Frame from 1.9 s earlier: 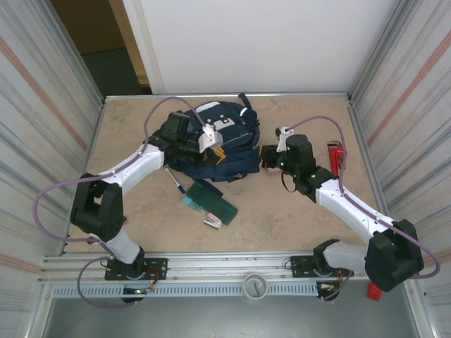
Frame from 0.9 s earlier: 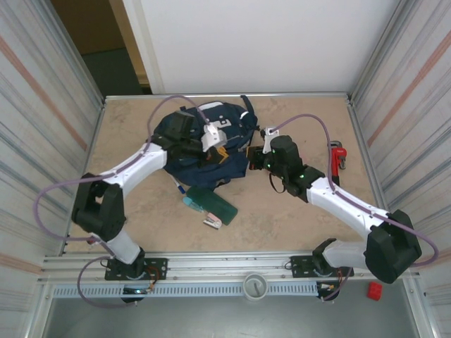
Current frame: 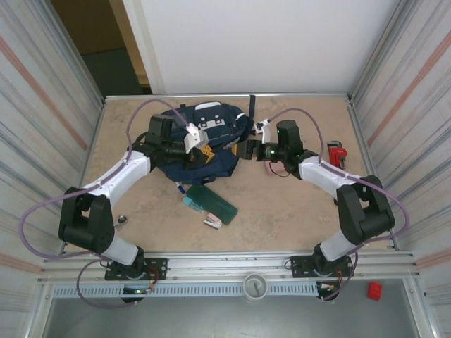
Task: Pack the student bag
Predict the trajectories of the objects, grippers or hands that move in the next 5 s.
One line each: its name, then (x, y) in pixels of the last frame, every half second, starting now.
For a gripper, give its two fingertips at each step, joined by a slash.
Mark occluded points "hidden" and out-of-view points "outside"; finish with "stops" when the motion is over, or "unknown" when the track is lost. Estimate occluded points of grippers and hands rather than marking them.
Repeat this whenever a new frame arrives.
navy blue backpack: (203, 142) (203, 142) (203, 143) (203, 144) (204, 144) (208, 144) (211, 143) (219, 141) (235, 134) (228, 135) (228, 134)
left gripper: (214, 156)/(206, 164) (214, 156)/(206, 164) (213, 156)/(206, 164) (213, 157)/(205, 165) (212, 157)/(204, 165) (210, 157)/(202, 165) (208, 158)/(200, 166) (205, 155)/(198, 163) (198, 146)/(193, 154) (208, 148)/(204, 158) (237, 156)/(234, 167)
right gripper: (233, 146)/(233, 153) (225, 147)/(227, 155) (232, 147)/(234, 157) (240, 147)/(241, 158) (247, 146)/(248, 159) (251, 140)/(255, 152) (256, 133)/(262, 146) (261, 133)/(267, 145) (268, 142)/(272, 151) (257, 154)/(262, 162) (264, 153)/(268, 161)

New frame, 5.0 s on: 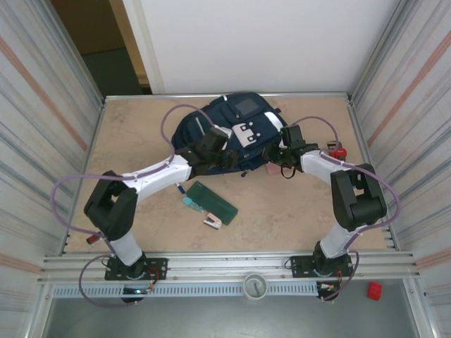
left gripper: (237, 156)/(234, 167) (218, 158)/(214, 168) (235, 154)/(233, 164) (251, 156)/(247, 165) (250, 154)/(246, 162) (249, 151)/(245, 160) (247, 155)/(243, 163) (246, 155)/(240, 162) (245, 155)/(240, 162) (241, 154)/(236, 162) (234, 154)/(230, 163)
right gripper: (264, 153)/(268, 161) (258, 161)/(263, 168) (262, 154)/(268, 162) (265, 161)/(270, 169) stops

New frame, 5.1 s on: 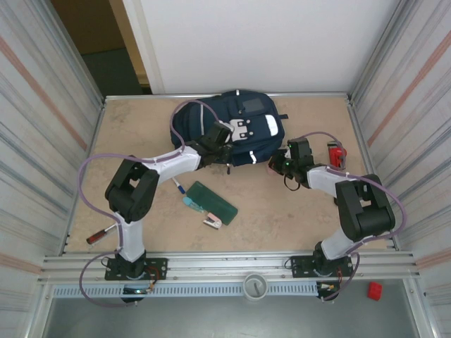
left gripper: (232, 154)/(229, 163) (230, 152)/(227, 163) (225, 150)/(222, 160) (215, 145)/(213, 154) (219, 150)/(216, 158) (223, 154)/(219, 162) (222, 156)/(218, 163) (221, 156)/(217, 164) (221, 154)/(216, 162) (219, 154)/(213, 161) (214, 159)/(207, 164)
right gripper: (269, 161)/(273, 169) (265, 150)/(271, 159) (262, 143)/(270, 152) (265, 145)/(271, 153) (266, 146)/(272, 154) stops

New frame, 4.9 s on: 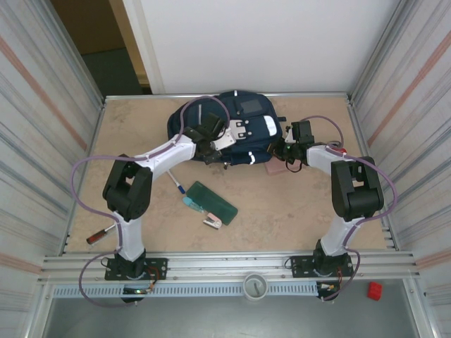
navy blue backpack: (225, 128) (227, 128) (228, 130) (228, 137) stops
left gripper: (216, 158)/(209, 163) (207, 162)/(198, 167) (206, 166)/(198, 171) (221, 167)/(213, 174) (222, 166)/(214, 172) (223, 163)/(215, 170) (223, 158)/(215, 166) (227, 160)/(219, 167) (228, 163)/(221, 170) (230, 166)/(223, 173) (222, 165)/(218, 174)
right gripper: (268, 147)/(273, 154) (270, 145)/(276, 152) (274, 136)/(279, 144) (266, 145)/(273, 153) (241, 162)/(249, 169) (244, 160)/(250, 167) (246, 156)/(251, 163) (247, 155)/(252, 163) (247, 156)/(252, 164) (247, 157)/(252, 165) (246, 159)/(251, 167)

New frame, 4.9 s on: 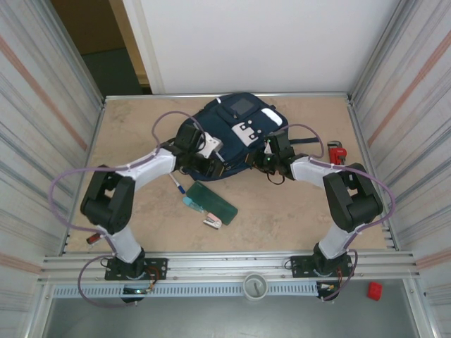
left gripper: (224, 168)/(219, 176) (215, 156)/(212, 165) (213, 142)/(212, 151) (212, 127)/(212, 136) (212, 124)/(213, 132) (220, 132)/(219, 142) (234, 145)/(231, 156) (244, 155)/(241, 166) (242, 150)/(240, 161) (238, 149)/(236, 159) (233, 154)/(229, 164)
right gripper: (246, 159)/(252, 166) (245, 161)/(251, 168) (246, 161)/(250, 169) (237, 154)/(240, 163) (224, 151)/(230, 159) (224, 145)/(230, 154) (232, 134)/(236, 145) (238, 125)/(240, 138) (238, 125)/(240, 137) (234, 127)/(237, 138) (228, 133)/(231, 142)

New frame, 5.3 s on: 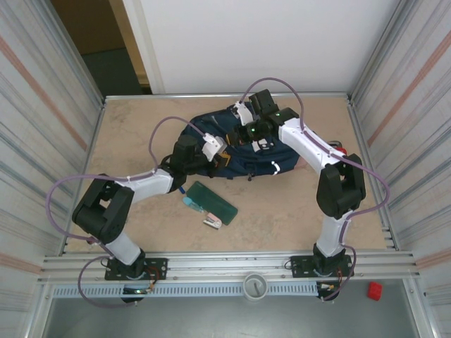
navy blue backpack: (238, 142) (238, 143) (237, 142) (238, 142) (240, 141) (241, 140) (243, 136) stops
left gripper: (230, 157)/(225, 166) (225, 158)/(219, 167) (216, 157)/(210, 165) (211, 154)/(206, 163) (210, 154)/(205, 163) (210, 154)/(205, 163) (211, 147)/(208, 156) (228, 145)/(225, 154) (230, 147)/(227, 156) (217, 146)/(214, 155) (223, 151)/(220, 159)
right gripper: (226, 136)/(230, 145) (225, 137)/(230, 146) (224, 138)/(228, 146) (224, 141)/(228, 149) (244, 148)/(249, 157) (265, 156)/(269, 164) (277, 144)/(281, 152) (272, 138)/(280, 148) (250, 161)/(265, 174) (263, 160)/(271, 170) (252, 159)/(263, 173)

